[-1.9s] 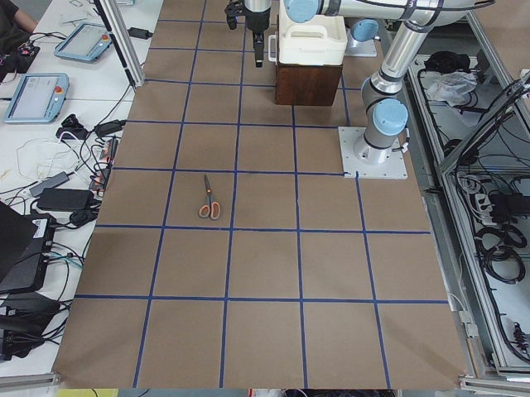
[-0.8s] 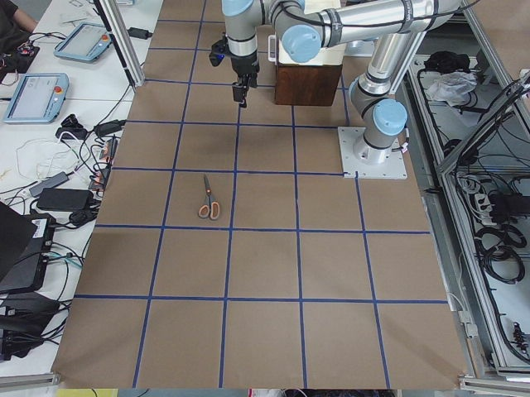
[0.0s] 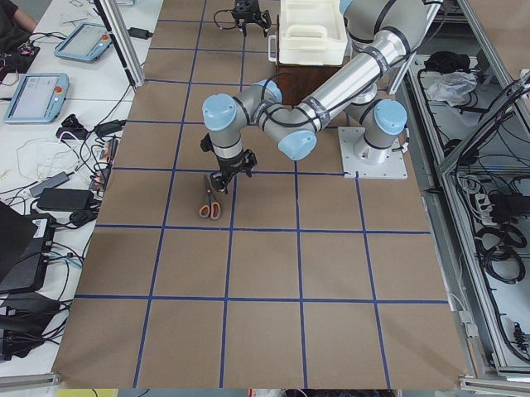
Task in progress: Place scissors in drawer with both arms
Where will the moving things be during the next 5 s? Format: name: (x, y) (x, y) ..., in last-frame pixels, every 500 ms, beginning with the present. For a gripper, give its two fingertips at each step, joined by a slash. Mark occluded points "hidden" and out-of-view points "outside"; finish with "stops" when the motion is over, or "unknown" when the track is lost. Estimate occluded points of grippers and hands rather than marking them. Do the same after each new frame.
wooden drawer with white handle: (293, 55) (293, 55) (293, 55) (293, 55) (292, 55) (288, 55) (285, 55) stops
robot's left gripper: (227, 192)/(248, 177) (214, 209)/(238, 203) (205, 210)/(229, 208) (195, 198)/(219, 195) (194, 203)/(217, 197) (199, 204)/(220, 199) (200, 203)/(220, 198) (204, 202)/(216, 199) (206, 201)/(214, 199) (205, 200)/(213, 198) (204, 193)/(212, 191)
robot's right gripper: (266, 38)/(247, 38) (271, 44)/(252, 46) (272, 46)/(254, 50) (273, 46)/(255, 51) (271, 47)/(253, 53) (263, 48)/(244, 53) (255, 44)/(237, 48) (254, 41)/(236, 46) (258, 42)/(241, 48) stops

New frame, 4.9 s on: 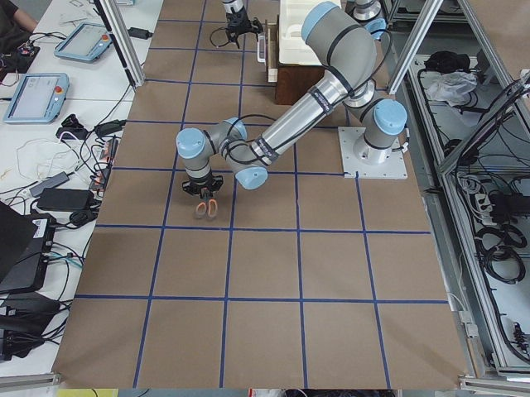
orange-handled scissors: (205, 198) (206, 181) (212, 159) (214, 144) (215, 133) (217, 132) (218, 131) (220, 130) (221, 130) (223, 127) (225, 123)
wooden drawer with white handle: (282, 55) (282, 55) (282, 55) (280, 55) (277, 55) (274, 55) (270, 55) (265, 55) (261, 55) stops
robot's left gripper: (203, 196)/(212, 194) (205, 179)/(213, 177) (211, 156)/(220, 155) (211, 144)/(220, 143) (214, 132)/(223, 131) (215, 130)/(224, 129) (217, 130)/(226, 129) (218, 130)/(227, 129) stops
robot's right gripper: (259, 44)/(241, 49) (260, 44)/(242, 49) (262, 47)/(244, 52) (256, 51)/(238, 55) (251, 49)/(233, 52) (249, 47)/(231, 50) (243, 48)/(224, 50) (239, 48)/(221, 50) (235, 46)/(216, 47) (231, 34)/(211, 34) outside

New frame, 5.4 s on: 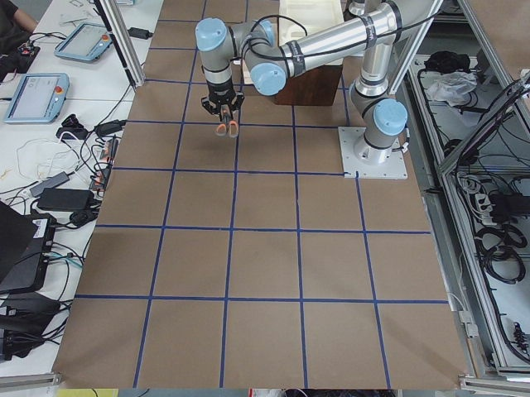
orange-handled scissors: (226, 120) (238, 83) (248, 57) (253, 52) (259, 49) (260, 50) (260, 53) (260, 54) (261, 55) stops
robot's left gripper: (223, 119)/(232, 117) (231, 81)/(239, 79) (247, 54)/(255, 51) (259, 49)/(266, 47) (256, 51)/(263, 49) (257, 52)/(265, 50) (258, 54)/(265, 52) (257, 55)/(264, 54) (258, 56)/(265, 55) stops

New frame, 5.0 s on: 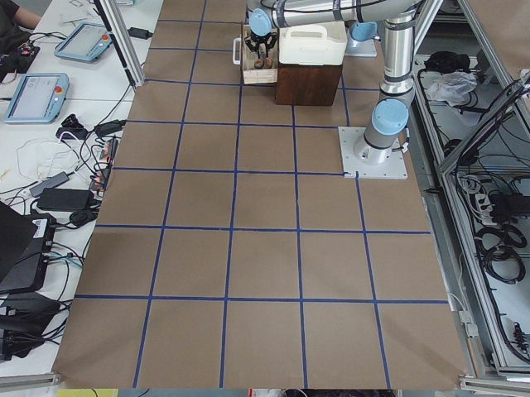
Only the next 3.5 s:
robot's left gripper: (260, 58)/(267, 57) (257, 57)/(269, 55) (253, 47)/(268, 45) (250, 34)/(266, 30) (244, 38)/(260, 32) (244, 50)/(255, 38) (251, 55)/(253, 40) (254, 53)/(253, 37)

